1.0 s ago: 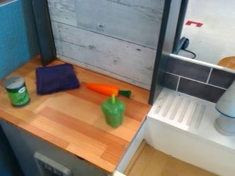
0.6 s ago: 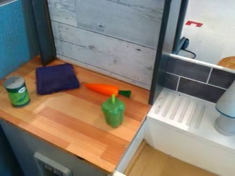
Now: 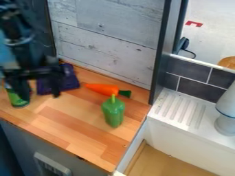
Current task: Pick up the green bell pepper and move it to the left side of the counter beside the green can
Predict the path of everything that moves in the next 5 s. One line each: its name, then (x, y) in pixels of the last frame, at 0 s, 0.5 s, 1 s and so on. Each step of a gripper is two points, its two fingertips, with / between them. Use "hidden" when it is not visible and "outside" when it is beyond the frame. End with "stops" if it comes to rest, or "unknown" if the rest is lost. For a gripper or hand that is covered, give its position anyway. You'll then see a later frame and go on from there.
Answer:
green bell pepper: (113, 112) (113, 112) (113, 112) (113, 112) (113, 112) (113, 112) (107, 111) (81, 108) (46, 101) (38, 102) (30, 104)
robot gripper: (26, 101)/(57, 97) (64, 106)/(92, 104) (80, 101)/(108, 101) (88, 99)/(114, 99) (96, 100)/(122, 101) (105, 105)/(122, 106) (102, 105)/(111, 105) (77, 101)/(83, 101) (40, 96)/(47, 95) (31, 98)/(38, 96) (23, 100)/(30, 98)

